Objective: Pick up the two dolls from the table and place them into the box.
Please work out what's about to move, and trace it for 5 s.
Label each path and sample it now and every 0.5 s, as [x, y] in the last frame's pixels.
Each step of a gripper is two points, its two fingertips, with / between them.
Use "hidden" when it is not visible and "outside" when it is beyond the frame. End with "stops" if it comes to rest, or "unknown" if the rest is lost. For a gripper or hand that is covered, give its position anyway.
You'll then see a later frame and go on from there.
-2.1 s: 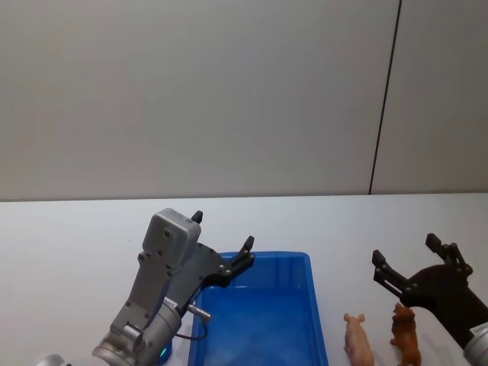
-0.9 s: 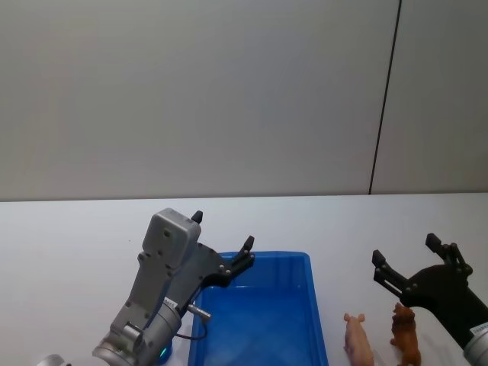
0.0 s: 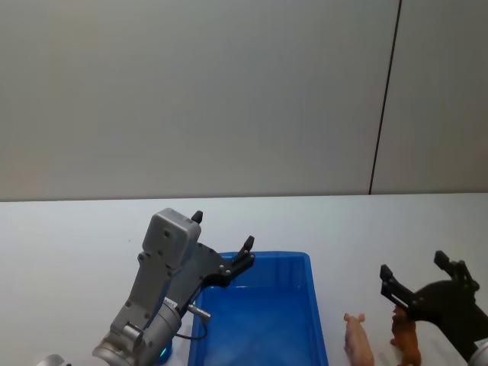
brown toy lion: [406, 337] [406, 337] [406, 337] [406, 337] [409, 335] [408, 327] [387, 298] [337, 282] [289, 312] [274, 334] [275, 334]
robot's right gripper: [383, 270]/[434, 255] [400, 300]/[453, 288] [403, 331]/[454, 320] [397, 349]/[445, 338] [404, 355]/[431, 348] [408, 349]/[423, 345] [387, 319]/[401, 313] [339, 300]/[352, 293] [285, 305]/[300, 294] [269, 312]/[301, 289] [294, 308]/[337, 284]

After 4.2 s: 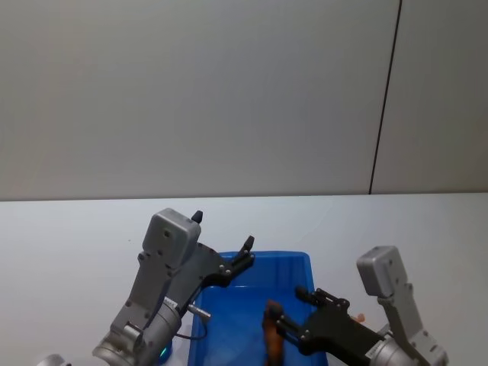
pink toy pig: [358, 343] [358, 343] [358, 343] [358, 343] [358, 343] [358, 343] [359, 341] [337, 320] [315, 300] [296, 317] [291, 363]
robot's right gripper: [273, 309]/[294, 293] [276, 311]/[314, 285] [309, 309]/[354, 286] [334, 322]/[381, 303] [335, 342]/[382, 324] [337, 349]/[375, 335] [348, 352]/[366, 346] [341, 335]/[359, 328] [315, 305]/[333, 296] [279, 306]/[302, 288] [274, 310]/[316, 281]

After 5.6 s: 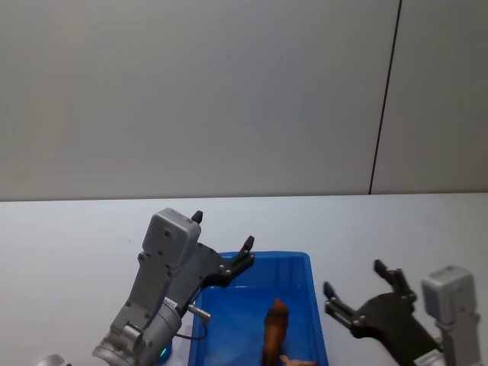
round blue toy: [156, 345] [156, 345] [156, 345] [156, 345] [156, 345] [156, 345] [156, 345] [155, 344] [151, 344] [152, 332] [161, 305]
robot's left gripper: [198, 214]/[247, 238] [198, 214]/[247, 239] [196, 215]/[245, 239] [157, 228]/[208, 248] [121, 256]/[173, 271] [119, 276]/[168, 290] [120, 290]/[167, 303] [123, 305]/[168, 317] [130, 314]/[164, 323] [140, 322]/[154, 325] [142, 304]/[153, 306]
robot's right gripper: [326, 286]/[374, 264] [358, 280]/[410, 264] [369, 279]/[422, 264] [372, 279]/[426, 264] stops

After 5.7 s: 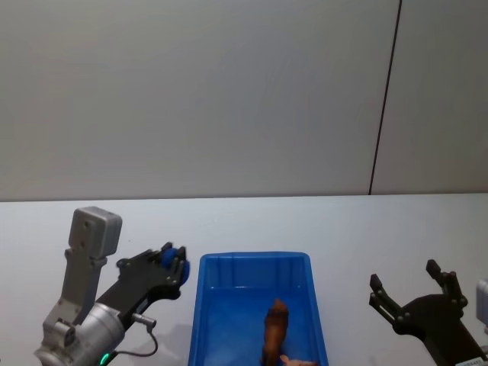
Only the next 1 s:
round blue toy: [173, 267] [217, 281] [262, 294]
robot's left gripper: [171, 246]/[180, 249] [208, 233]/[223, 241] [238, 232]/[269, 252]

